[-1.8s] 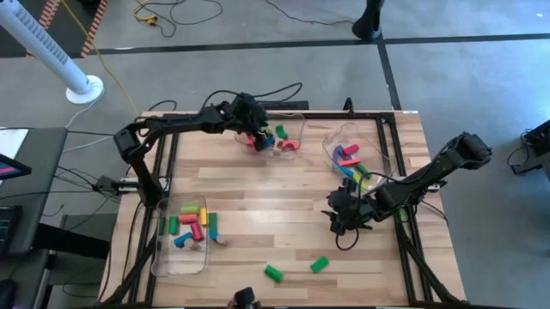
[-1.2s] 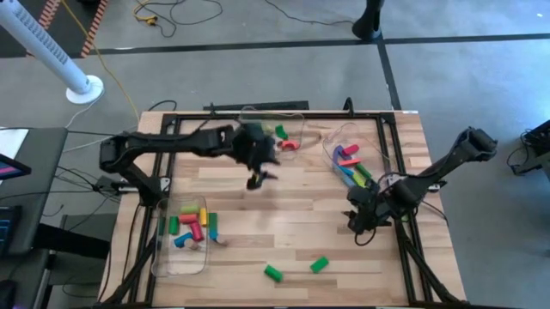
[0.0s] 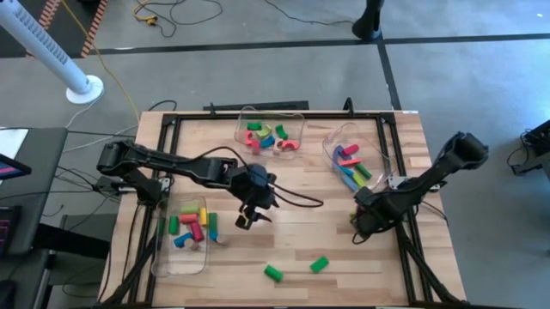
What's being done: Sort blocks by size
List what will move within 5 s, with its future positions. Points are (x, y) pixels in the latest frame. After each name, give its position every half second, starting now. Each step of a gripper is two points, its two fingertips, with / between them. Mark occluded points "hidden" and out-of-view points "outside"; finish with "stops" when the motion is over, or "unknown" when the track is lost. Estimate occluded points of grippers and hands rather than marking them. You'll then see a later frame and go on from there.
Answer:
red rectangular block: hidden hidden hidden hidden hidden (327, 212) (322, 206) stops
lime green arch block: (357, 219) hidden hidden hidden hidden (330, 233) stops
robot's left gripper: (278, 209)/(271, 221) (276, 214)/(269, 227) (272, 214)/(265, 226) (262, 212)/(255, 224) (243, 196)/(238, 209) (232, 196)/(228, 211) (229, 203)/(224, 218) (227, 210)/(221, 224) (227, 217)/(222, 231) (228, 215)/(224, 230) (221, 209)/(218, 223)
robot's right gripper: (362, 212)/(372, 202) (358, 215)/(368, 205) (357, 215)/(365, 208) (355, 216)/(362, 210) (339, 225)/(344, 218) (324, 216)/(328, 208) (318, 209)/(322, 200) (310, 209)/(315, 195) (277, 233)/(276, 217) (243, 242)/(242, 226) (228, 249)/(227, 232)

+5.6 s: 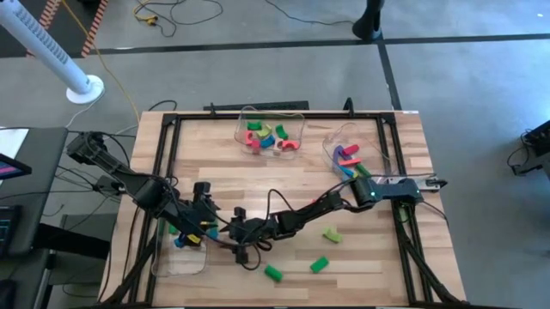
natural wood cylinder: (221, 240) (221, 240) (223, 238) hidden (245, 221) (245, 221) (245, 216) (244, 213) (238, 212) (231, 211) (215, 212)
robot's left gripper: (220, 210)/(218, 225) (220, 212)/(218, 226) (220, 212)/(218, 226) (228, 214)/(225, 229) (239, 217)/(235, 233) (245, 213)/(241, 229) (248, 204)/(247, 220) (253, 202)/(252, 217) (254, 203)/(253, 213) (249, 205)/(248, 214) (217, 208)/(215, 216)
robot's right gripper: (220, 247)/(220, 231) (220, 239)/(222, 226) (226, 239)/(226, 230) (235, 231)/(235, 221) (240, 225)/(241, 213) (240, 223)/(241, 211) (240, 218)/(241, 206) (240, 215)/(242, 203) (242, 212)/(244, 200) (249, 211)/(252, 195) (269, 216)/(271, 200)

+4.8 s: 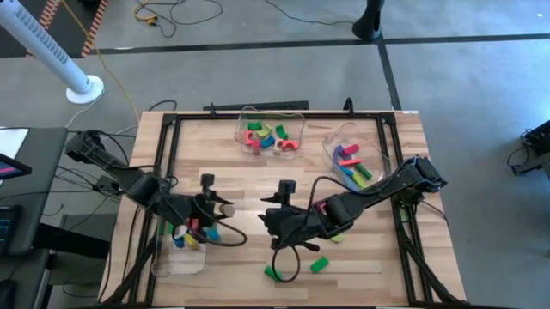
natural wood cylinder: (227, 211) (210, 212) hidden hidden hidden hidden hidden (184, 227) stops
robot's left gripper: (233, 205)/(232, 214) (196, 211)/(196, 220) (185, 215)/(185, 223) (182, 215)/(183, 225) (186, 215)/(187, 225) (191, 210)/(191, 220) (212, 221)/(211, 230) (222, 224)/(220, 233) (220, 228)/(217, 237) (218, 232)/(216, 241) (215, 230)/(214, 239)
robot's right gripper: (260, 214)/(262, 198) (273, 217)/(275, 200) (285, 222)/(286, 206) (289, 226)/(290, 211) (289, 226)/(290, 211) (288, 226)/(290, 211) (288, 227)/(290, 212) (288, 233)/(290, 218) (278, 244)/(280, 228) (274, 236)/(276, 221) (284, 242)/(286, 228)

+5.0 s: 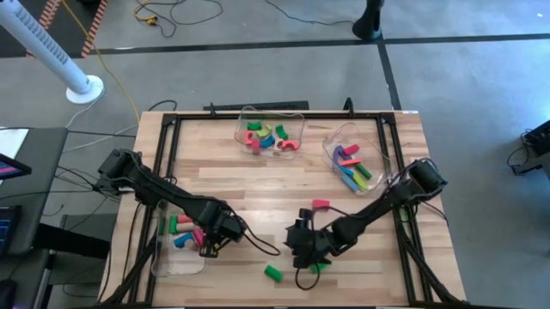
robot's left gripper: (215, 230)/(214, 239) (214, 231)/(212, 240) (217, 228)/(215, 235) (241, 218)/(238, 226) (247, 212)/(244, 222) (219, 207)/(217, 220) (218, 210)/(215, 222) (216, 209)/(213, 221) (229, 207)/(226, 218) (217, 204)/(214, 215) (215, 206)/(212, 217)
robot's right gripper: (284, 242)/(286, 228) (289, 246)/(291, 232) (291, 251)/(292, 236) stops

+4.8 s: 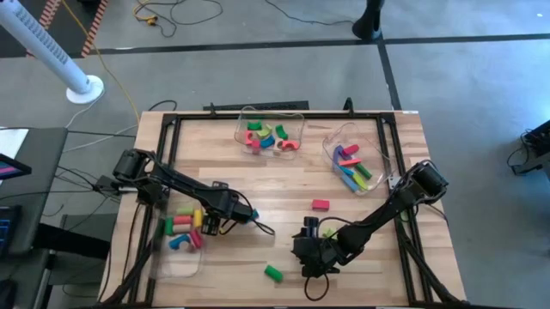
robot's left gripper: (213, 205)/(210, 216) (222, 205)/(219, 216) (241, 199)/(238, 211) (237, 208)/(238, 219) (238, 209)/(240, 220) (237, 206)/(238, 217) (239, 203)/(236, 214) (236, 204)/(237, 216) (233, 206)/(237, 216) (231, 209)/(232, 214) (238, 206)/(238, 211)

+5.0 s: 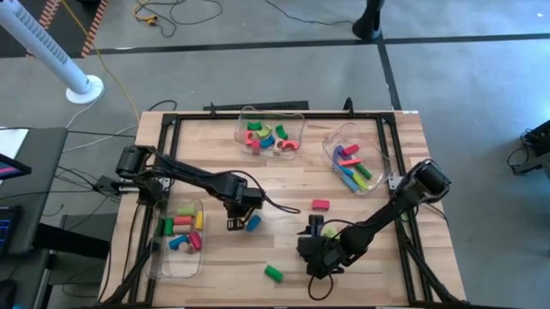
green block: hidden hidden (251, 178) (257, 184) (261, 188) (264, 201) (267, 214) (267, 219) stops
robot's left gripper: (238, 206)/(238, 211) (243, 192)/(243, 198) (249, 173)/(249, 180) (258, 180)/(256, 186) (264, 187)/(262, 193) (267, 199)/(264, 204) (269, 216)/(265, 221) (269, 219)/(264, 223) stops
robot's right gripper: (297, 246)/(298, 232) (313, 226)/(315, 213) (333, 200)/(335, 188) (333, 189)/(336, 176) (346, 192)/(347, 179) (325, 211)/(324, 195) (292, 221)/(289, 205) (275, 224)/(270, 209) (266, 233)/(260, 218) (266, 229)/(262, 221) (267, 230)/(264, 224)

